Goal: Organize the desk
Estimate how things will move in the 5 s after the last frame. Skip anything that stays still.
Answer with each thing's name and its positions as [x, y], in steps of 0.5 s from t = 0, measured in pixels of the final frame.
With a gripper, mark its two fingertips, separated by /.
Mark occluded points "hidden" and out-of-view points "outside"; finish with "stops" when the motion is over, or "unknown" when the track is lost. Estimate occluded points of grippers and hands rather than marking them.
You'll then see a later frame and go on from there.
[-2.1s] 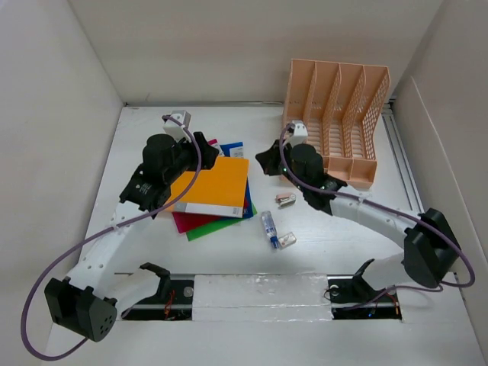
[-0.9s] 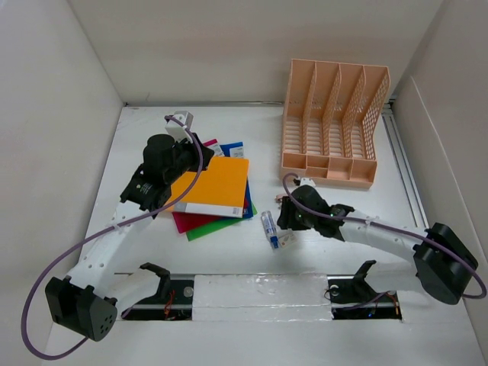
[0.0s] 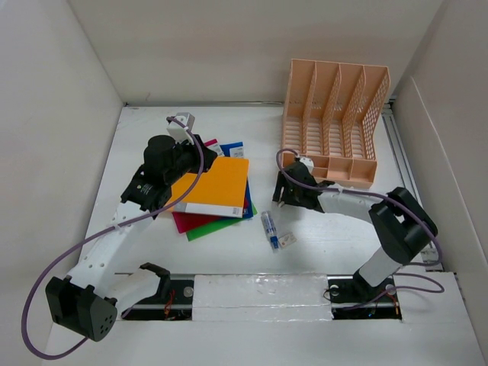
small pink stapler: [286, 200] hidden hidden hidden hidden hidden [358, 174] stops
robot's left gripper: [212, 152]/[216, 153] [212, 152]/[217, 153] [215, 153]/[219, 154] [220, 155]/[224, 155] stops
robot's right gripper: [275, 196]/[291, 199] [274, 192]/[286, 194] [289, 178]/[296, 181] [351, 167]/[356, 172] [359, 163]/[361, 169] [359, 162]/[361, 169] [359, 164]/[362, 177] [352, 170]/[353, 172] [296, 218]/[297, 219] [282, 234]/[302, 238] [280, 236]/[296, 240]

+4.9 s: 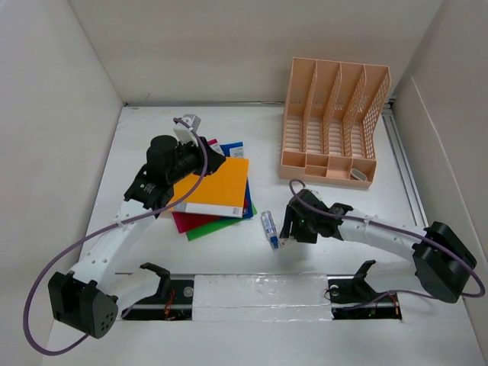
small white box: [287, 240] [286, 240] [284, 240] [283, 237] [283, 235] [283, 236] [305, 202] [347, 176] [360, 169] [362, 166] [363, 172]
robot's right gripper: [281, 236]/[297, 239] [282, 240]/[296, 244] [274, 233]/[291, 239] [278, 223]/[290, 227] [275, 226]/[290, 228] [283, 228]/[290, 230] [299, 198]/[306, 201] [365, 165]/[369, 171] [376, 167]/[380, 173] [373, 160]/[377, 166] [369, 158]/[374, 167]

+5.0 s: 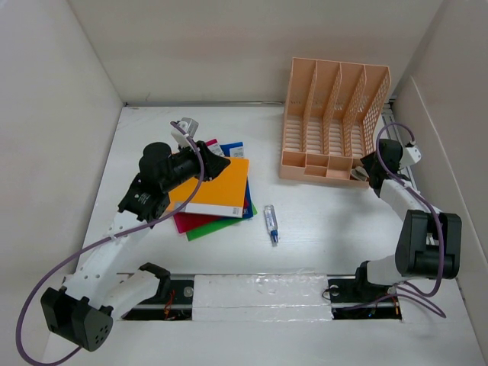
clear bottle with blue cap: [271, 224] [271, 224] [271, 224] [271, 224] [275, 224] [278, 223] [279, 223] [284, 222] [290, 199] [293, 181] [297, 163]
robot's right gripper: [369, 158]/[375, 167] [331, 157]/[332, 158] [265, 219]/[280, 217] [264, 210]/[279, 209] [270, 219]/[289, 218] [276, 237]/[286, 237] [277, 239]/[285, 239] [285, 241]/[289, 242] [291, 206]/[295, 206] [283, 181]/[285, 183] [289, 176]/[289, 179]

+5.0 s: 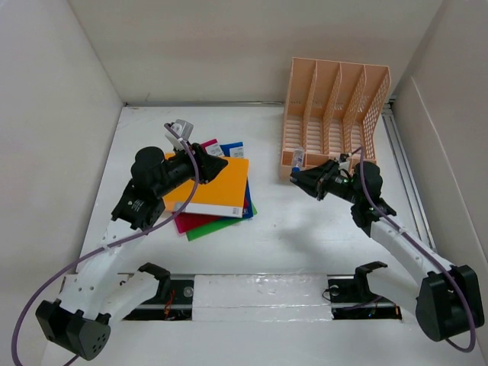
robot's left gripper: [222, 158]/[227, 160] [221, 158]/[226, 160] [221, 158]/[226, 160] [221, 158]/[226, 160] [222, 158]/[227, 160] [222, 158]/[227, 160] [221, 158]/[226, 160] [211, 153]/[217, 154] [194, 154]/[199, 151] [195, 181]/[201, 175] [190, 201]/[200, 190]
robot's right gripper: [290, 175]/[290, 178] [297, 169]/[296, 172] [288, 172]/[287, 176] [287, 171]/[286, 174] [286, 172]/[284, 175] [290, 164]/[286, 170] [289, 153]/[286, 159] [259, 155]/[259, 155] [238, 208]/[247, 212] [240, 207]/[246, 211] [239, 213]/[242, 215]

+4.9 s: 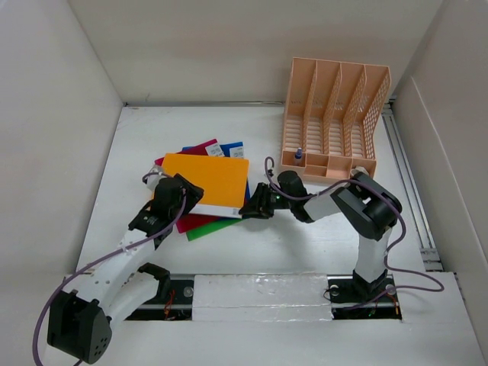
orange folder: [204, 185] [204, 187] [204, 187] [204, 187] [213, 187] [226, 188] [232, 192] stops
robot's left gripper: [190, 200]/[201, 189] [187, 207]/[198, 196] [186, 211]/[196, 200] [181, 210]/[191, 198] [176, 217]/[188, 203] [177, 221]/[189, 206] [186, 217]/[195, 205] [190, 211]/[192, 208] [187, 204]/[192, 199] [171, 174]/[178, 168] [172, 175]/[179, 170]
robot's right gripper: [239, 213]/[243, 215] [243, 216]/[243, 216] [245, 206]/[248, 209] [234, 213]/[241, 218] [243, 216]/[243, 216] [260, 213]/[260, 213] [268, 222]/[268, 222] [265, 223]/[272, 225] [236, 219]/[252, 214] [243, 224]/[260, 213] [245, 222]/[259, 212]

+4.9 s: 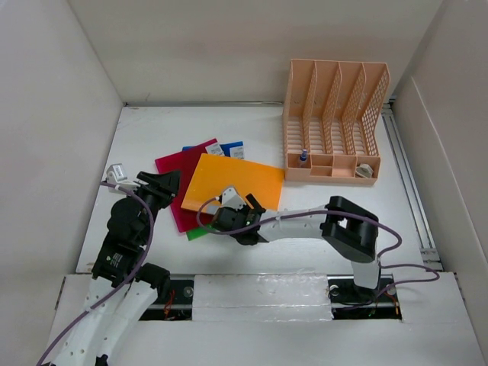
orange folder: [233, 189] [239, 190] [249, 193] [258, 202] [255, 204] [254, 197] [251, 196] [244, 196] [243, 182] [268, 148] [299, 111]
robot's left gripper: [172, 175]/[179, 169] [173, 176]/[180, 171] [165, 176]/[172, 170] [192, 177]/[207, 167] [217, 188]/[232, 175] [227, 175]/[228, 174] [223, 178]/[224, 177] [219, 179]/[220, 177] [207, 175]/[215, 167] [183, 158]/[194, 150] [205, 171]/[218, 163]
robot's right gripper: [244, 223]/[260, 211] [249, 222]/[252, 219] [247, 209]/[249, 208] [247, 206]/[247, 205] [245, 209]/[246, 209] [249, 218]/[253, 215] [221, 211]/[245, 196] [222, 202]/[241, 191] [233, 192]/[237, 190] [280, 143]/[284, 143] [326, 96]/[330, 97]

